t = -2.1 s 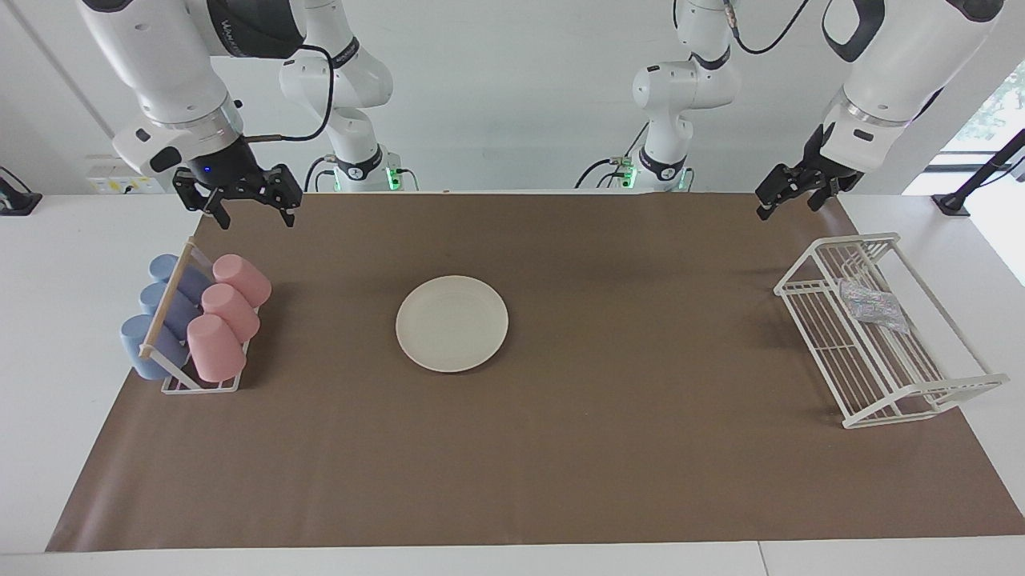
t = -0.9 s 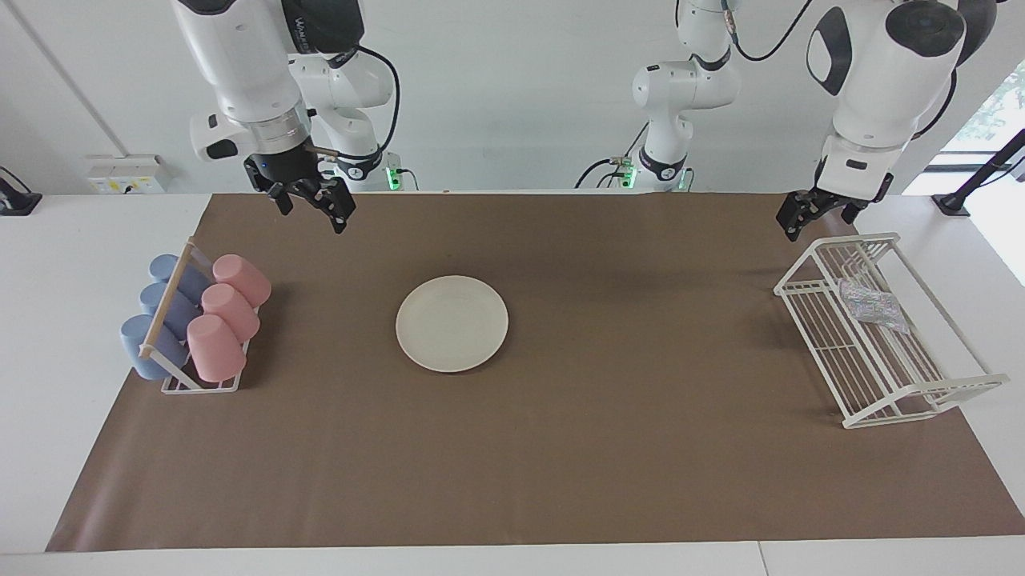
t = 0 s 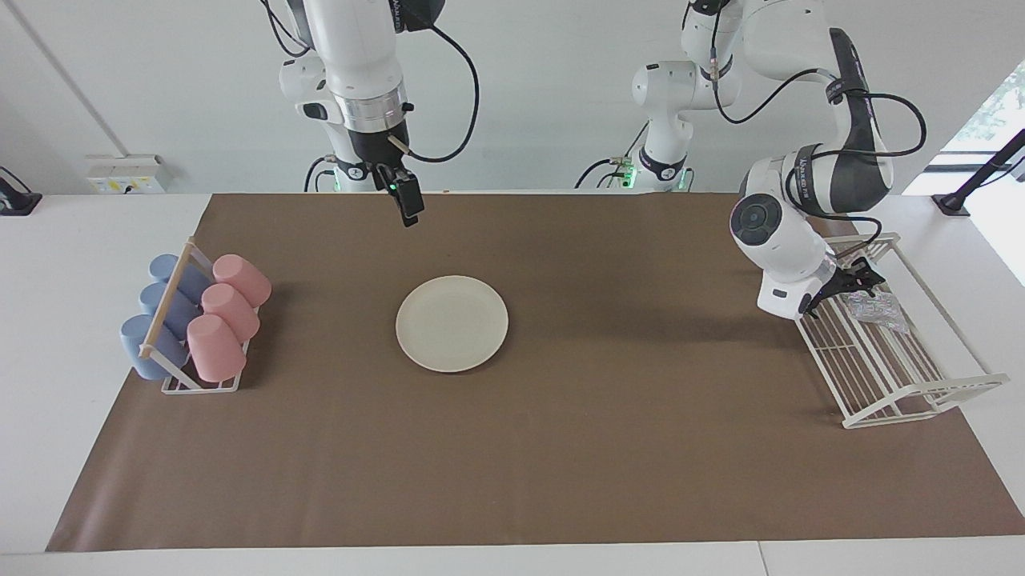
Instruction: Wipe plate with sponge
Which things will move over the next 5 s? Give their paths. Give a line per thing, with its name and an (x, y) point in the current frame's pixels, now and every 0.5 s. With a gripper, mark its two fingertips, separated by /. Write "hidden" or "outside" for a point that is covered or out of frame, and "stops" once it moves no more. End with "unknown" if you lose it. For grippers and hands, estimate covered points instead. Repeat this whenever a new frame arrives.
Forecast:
silver mesh sponge: (874, 306) (874, 306) (882, 306) (893, 307) (851, 298) (774, 273) (700, 252) (642, 234) (611, 225) (590, 224) (578, 224)
robot's left gripper: (818, 313)/(870, 292) (829, 312)/(873, 293) (849, 306)/(859, 302) (866, 302)/(868, 301) (847, 278)/(849, 277) (776, 259)/(777, 259) (704, 238)/(705, 238) (654, 216)/(654, 217) (629, 210)/(629, 211) (602, 205)/(602, 206) (600, 204)/(600, 205)
robot's right gripper: (385, 190)/(411, 224) (435, 194)/(458, 228) (476, 197)/(501, 231) (493, 198)/(512, 232) (528, 204)/(543, 242) (548, 207)/(561, 245) (551, 205)/(566, 242) (553, 206)/(568, 242) (558, 209)/(573, 245) (567, 203)/(584, 238) (569, 199)/(586, 234)

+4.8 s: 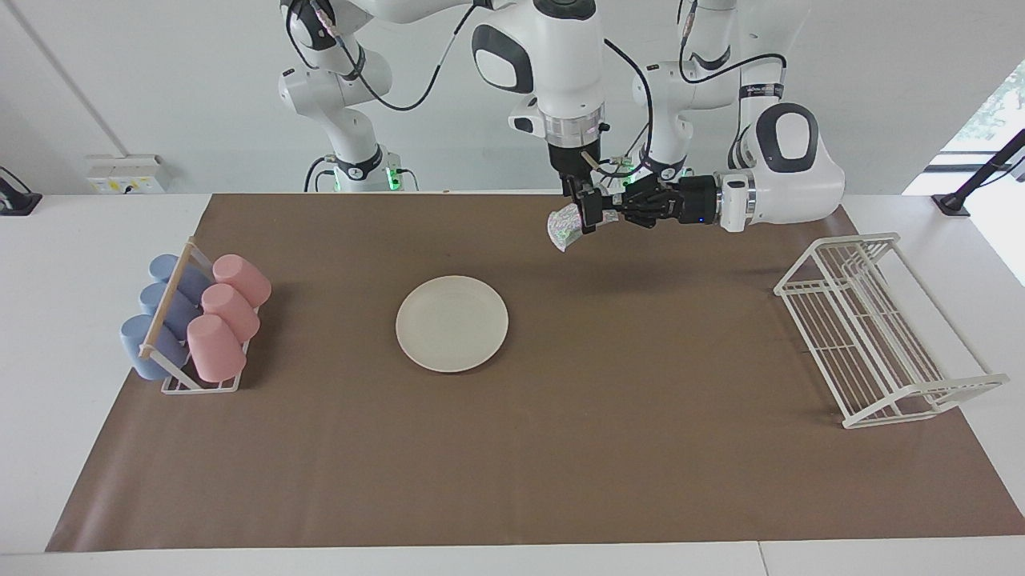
silver mesh sponge: (578, 224) (578, 224) (577, 223) (577, 222) (564, 243) (533, 275) (507, 299) (491, 306) (458, 313) (430, 317) (446, 316)
robot's left gripper: (600, 204)/(600, 205) (600, 204)/(600, 205) (599, 203)/(599, 204) (598, 200)/(598, 207) (611, 192)/(612, 220) (646, 202)/(656, 228) (672, 205)/(693, 228) (697, 218)/(729, 234) (709, 225)/(744, 236) stops
robot's right gripper: (571, 198)/(588, 232) (569, 203)/(584, 234) (574, 217)/(579, 226) (574, 221)/(576, 224) (557, 255)/(558, 258) (517, 299)/(518, 302) (504, 302)/(506, 305) (485, 310)/(486, 314) (457, 314)/(459, 317) (422, 323)/(424, 327) (451, 317)/(453, 320)

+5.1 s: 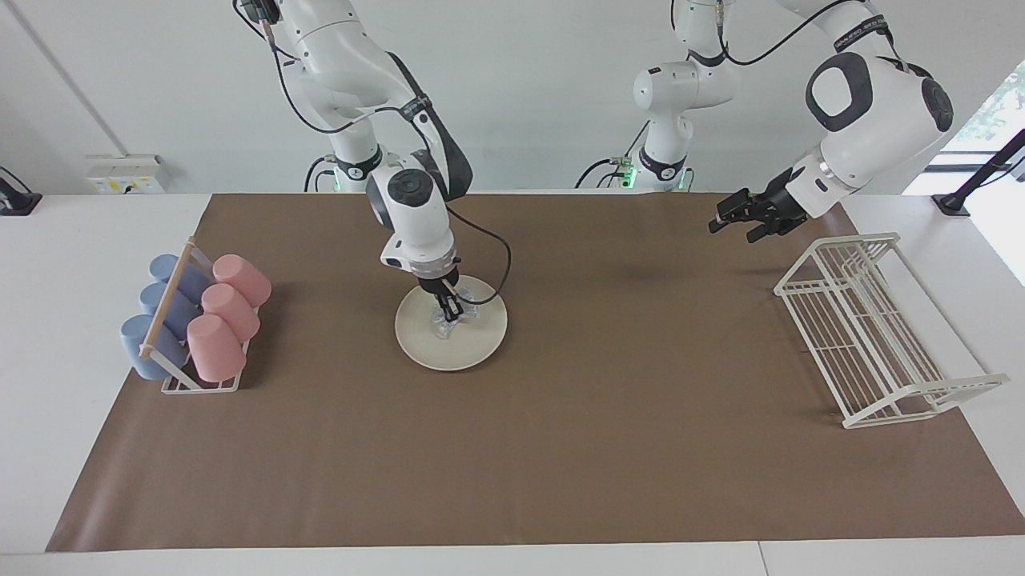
silver mesh sponge: (453, 315) (485, 308) (434, 331) (447, 326) (482, 312) (506, 292) (546, 224) (551, 207) stops
robot's left gripper: (713, 229)/(748, 239) (719, 237)/(755, 245) (719, 239)/(755, 247) (719, 240)/(755, 248) (717, 240)/(753, 248) (713, 240)/(749, 248) (679, 221)/(703, 238) (653, 186)/(658, 217) (598, 172)/(606, 207) (563, 171)/(575, 206) (559, 187)/(561, 194)
robot's right gripper: (464, 315)/(466, 318) (475, 316)/(477, 319) (425, 336)/(428, 339) (452, 326)/(454, 329) (489, 311)/(491, 314) (499, 301)/(501, 305) (543, 229)/(544, 233) (547, 212)/(548, 216) stops

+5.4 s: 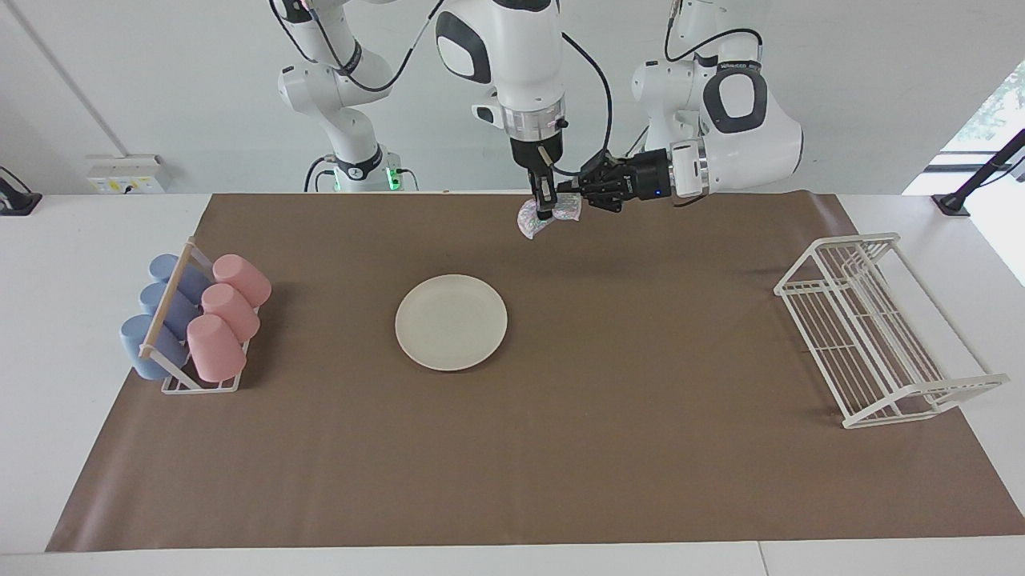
silver mesh sponge: (548, 213) (550, 215) (556, 221) (613, 241) (674, 238) (739, 227) (806, 238) (852, 282) (879, 313) (876, 318) (875, 321)
robot's left gripper: (560, 190)/(561, 192) (561, 190)/(562, 192) (576, 203)/(577, 204) (616, 220)/(618, 220) (668, 215)/(671, 214) (723, 203)/(726, 202) (787, 216)/(790, 214) (836, 274)/(838, 272) (859, 294)/(862, 292) (856, 298)/(859, 297) (847, 307)/(875, 293)
robot's right gripper: (545, 214)/(546, 218) (533, 204)/(544, 232) (451, 218)/(481, 248) (334, 220)/(381, 240) (276, 224)/(332, 232) (235, 229)/(294, 230) (236, 214)/(295, 214) (232, 207)/(289, 208) (229, 204)/(287, 203) (207, 215)/(266, 210) (202, 217)/(262, 210)

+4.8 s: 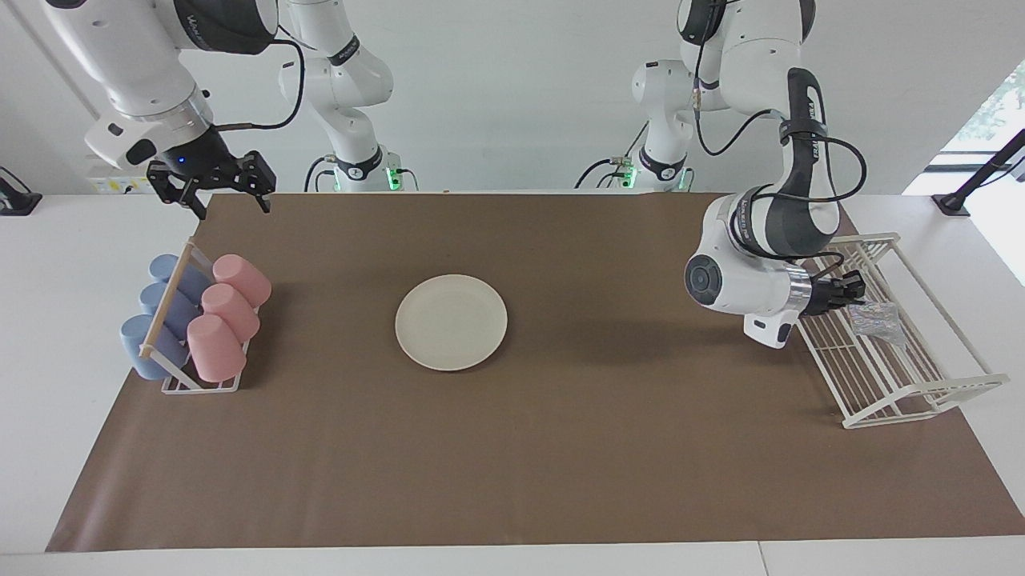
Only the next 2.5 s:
robot's left gripper: (850, 304)/(869, 295) (832, 311)/(880, 288) (813, 307)/(864, 281) (795, 277)/(843, 252) (790, 206)/(838, 192) (771, 211)/(819, 201)

